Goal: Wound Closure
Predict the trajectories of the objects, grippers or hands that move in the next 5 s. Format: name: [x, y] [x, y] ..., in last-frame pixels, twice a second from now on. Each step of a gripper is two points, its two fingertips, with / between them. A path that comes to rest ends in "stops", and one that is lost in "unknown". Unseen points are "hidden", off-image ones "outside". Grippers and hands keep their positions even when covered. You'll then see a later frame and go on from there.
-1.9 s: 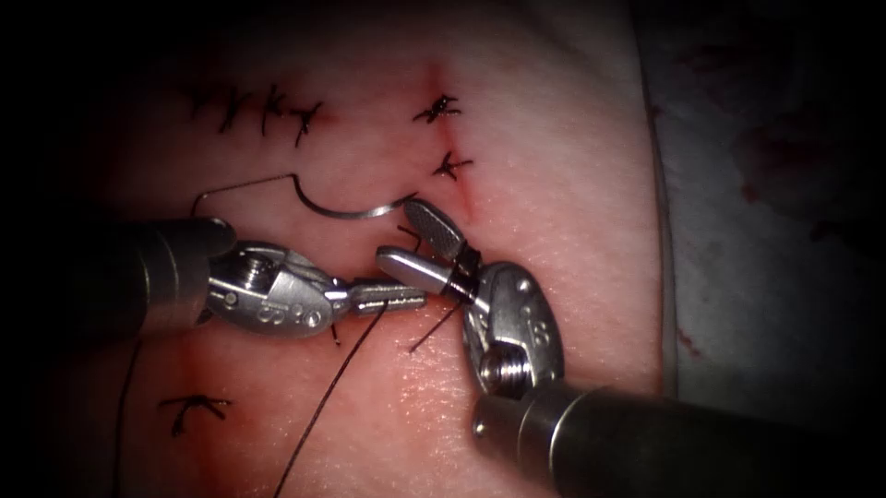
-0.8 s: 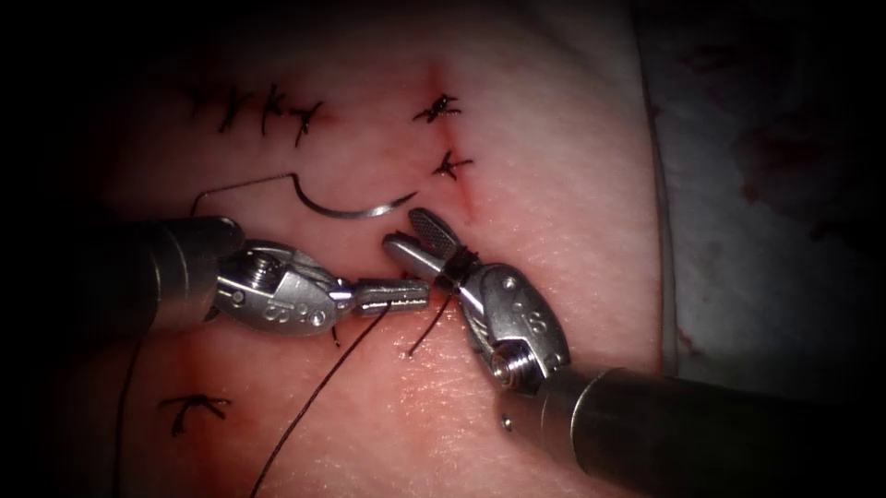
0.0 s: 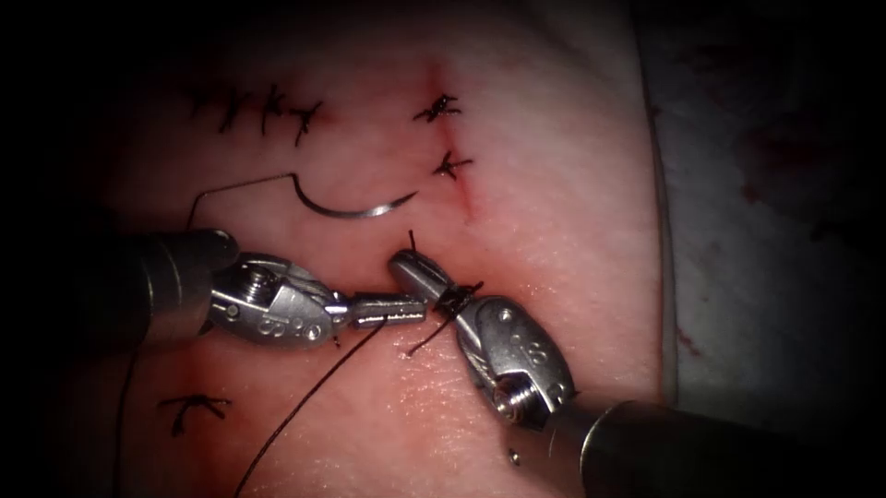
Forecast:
black suture thread: [274, 329] [269, 332] [277, 326] [284, 311] [288, 289] [291, 279] [295, 270] [295, 267] [294, 269] [290, 276] [277, 302]
left gripper: [425, 304]/[425, 317] [417, 318]/[415, 332] [399, 237]/[399, 250] [424, 168]/[424, 183] [430, 95]/[430, 110] [434, 63]/[434, 77] [438, 31]/[438, 44] [434, 23]/[434, 35] [425, 31]/[425, 42] [410, 56]/[410, 68] [376, 151]/[374, 166]
right gripper: [403, 253]/[390, 261] [386, 248]/[374, 257] [424, 354]/[411, 365] [418, 372]/[406, 381] [408, 371]/[396, 380] [407, 381]/[395, 391] [406, 391]/[394, 401] [409, 399]/[397, 408] [414, 404]/[402, 414] [415, 402]/[405, 412] [401, 371]/[393, 383]

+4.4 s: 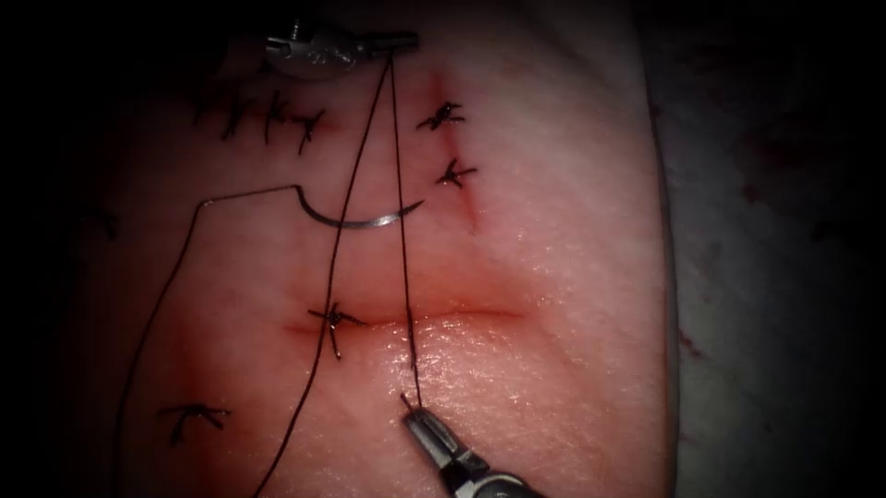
black suture thread: [292, 271] [280, 297] [267, 323] [263, 338] [264, 346] [266, 345] [268, 342] [269, 344] [271, 356] stops
left gripper: [417, 37]/[417, 48] [383, 132]/[381, 147] [349, 227]/[346, 245] [354, 312]/[351, 332] [365, 363]/[361, 384] [365, 338]/[362, 356] [363, 295]/[360, 310] [388, 300]/[383, 315] [398, 344]/[395, 359] [402, 355]/[400, 369] [400, 362]/[397, 377]
right gripper: [418, 408]/[407, 418] [404, 377]/[396, 389] [390, 346]/[384, 360] [327, 293]/[323, 308] [271, 244]/[268, 261] [283, 250]/[281, 267] [311, 268]/[310, 286] [335, 328]/[338, 344] [386, 418]/[397, 432] [400, 431]/[440, 462] [388, 410]/[451, 459]

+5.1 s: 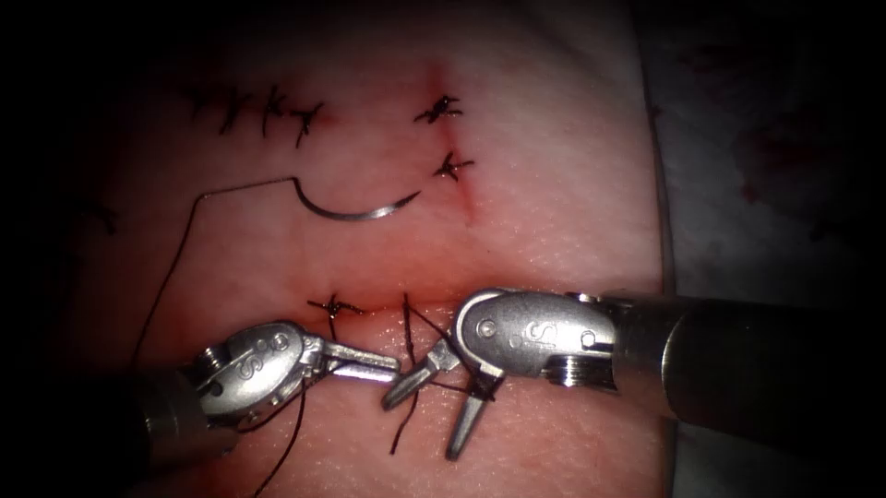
black suture thread: [275, 360] [272, 354] [269, 352] [266, 351] [264, 353] [262, 355] [260, 357] [259, 355] [256, 353] [249, 347] [245, 338]
left gripper: [399, 364]/[396, 379] [394, 325]/[391, 339] [386, 348]/[383, 363] [377, 387]/[374, 403] outside outside outside outside outside [351, 359]/[346, 384] [383, 269]/[375, 292]
right gripper: [385, 405]/[451, 458] [377, 408]/[443, 460] [383, 398]/[425, 432] [393, 385]/[404, 396] [387, 339]/[397, 351] [381, 294]/[389, 306] [375, 249]/[382, 261] [364, 210]/[381, 255] [357, 168]/[378, 243] [358, 153]/[359, 224] [307, 265]/[306, 283]

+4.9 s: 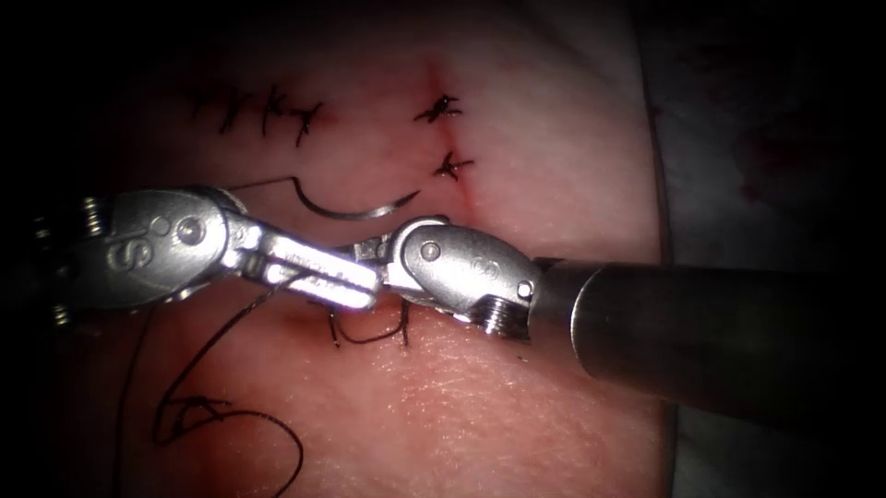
black suture thread: [245, 340] [247, 330] [249, 323] [253, 322] [259, 324] [265, 338] [274, 348] [277, 346] [277, 343] [266, 335] [262, 315]
left gripper: [379, 279]/[371, 303] [400, 229]/[392, 249] [398, 205]/[391, 221] [397, 215]/[393, 230] [407, 237]/[407, 252] [434, 282]/[433, 297] [472, 306]/[471, 321] [491, 298]/[490, 313] [492, 292]/[490, 307] [443, 247]/[443, 261] [408, 173]/[408, 187]
right gripper: [313, 255]/[312, 273] [284, 309]/[286, 326] [294, 273]/[291, 292] [343, 227]/[335, 246] [400, 214]/[390, 232] [430, 226]/[415, 245] [473, 243]/[452, 261] [486, 242]/[455, 265] [480, 223]/[446, 245] [451, 256]/[429, 271] [423, 301]/[410, 312]

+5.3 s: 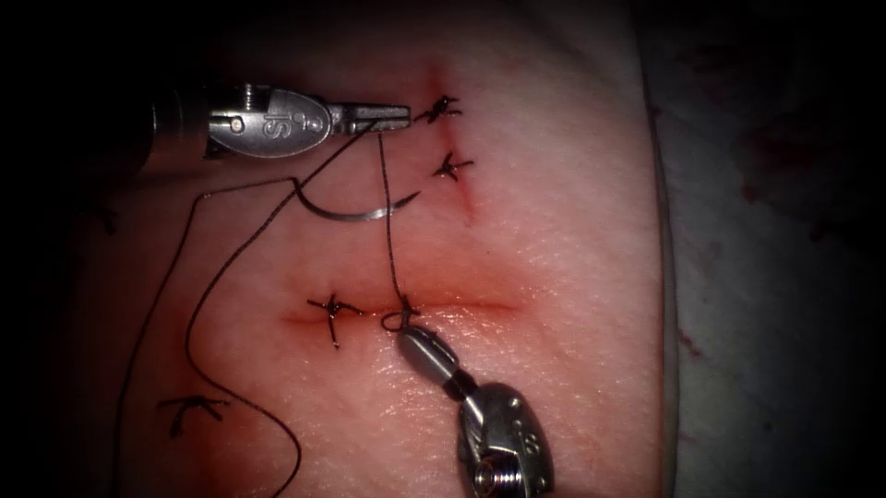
black suture thread: [270, 292] [283, 276] [292, 268] [288, 276] [272, 289] [261, 299] [254, 305] [253, 305] [252, 306] [250, 309] [248, 314]
left gripper: [410, 111]/[410, 125] [421, 61]/[421, 73] [429, 35]/[429, 46] [417, 51]/[417, 63] [385, 76]/[383, 89] [353, 106]/[351, 123] [333, 125]/[332, 144] [331, 127]/[330, 147] [330, 130]/[328, 150] [333, 141]/[331, 163] [331, 155]/[330, 177]
right gripper: [413, 328]/[400, 339] [404, 352]/[391, 362] [406, 368]/[393, 378] [432, 384]/[406, 411] [452, 387]/[408, 440] [444, 345]/[405, 403] [425, 308]/[389, 370] [391, 281]/[356, 342] [357, 253]/[322, 315] [349, 237]/[312, 299] [347, 232]/[317, 275]

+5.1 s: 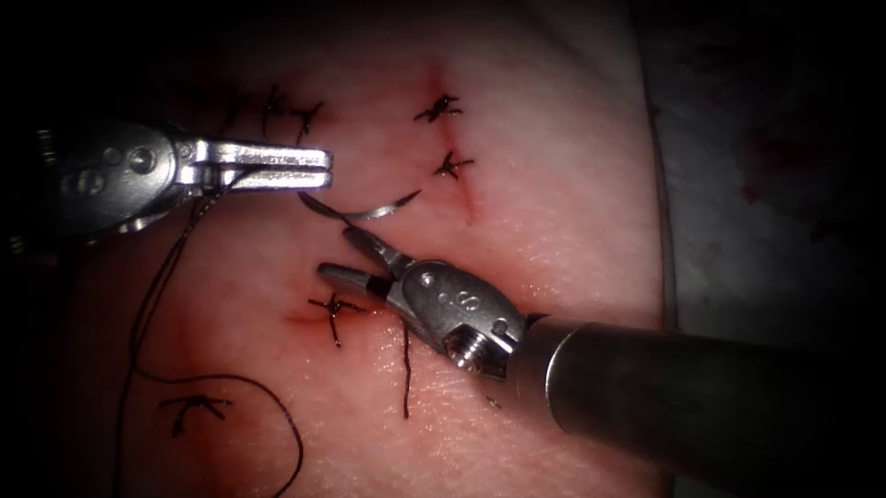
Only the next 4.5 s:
black suture thread: [248, 315] [237, 353] [209, 373] [208, 379] [217, 381] [226, 382] [263, 391] [322, 400] [344, 391] [332, 365]
left gripper: [331, 158]/[330, 180] [350, 273]/[349, 299] outside outside outside [400, 293]/[392, 440] [514, 292]/[504, 457] [745, 390]/[727, 485] [730, 440]/[710, 496] [557, 410]/[540, 468]
right gripper: [346, 231]/[318, 270] [494, 246]/[455, 311] [638, 256]/[605, 318] [616, 249]/[581, 310] [602, 255]/[566, 317] [587, 261]/[551, 324] [587, 268]/[551, 332] [746, 212]/[718, 270] [817, 166]/[791, 220] [775, 165]/[737, 227]

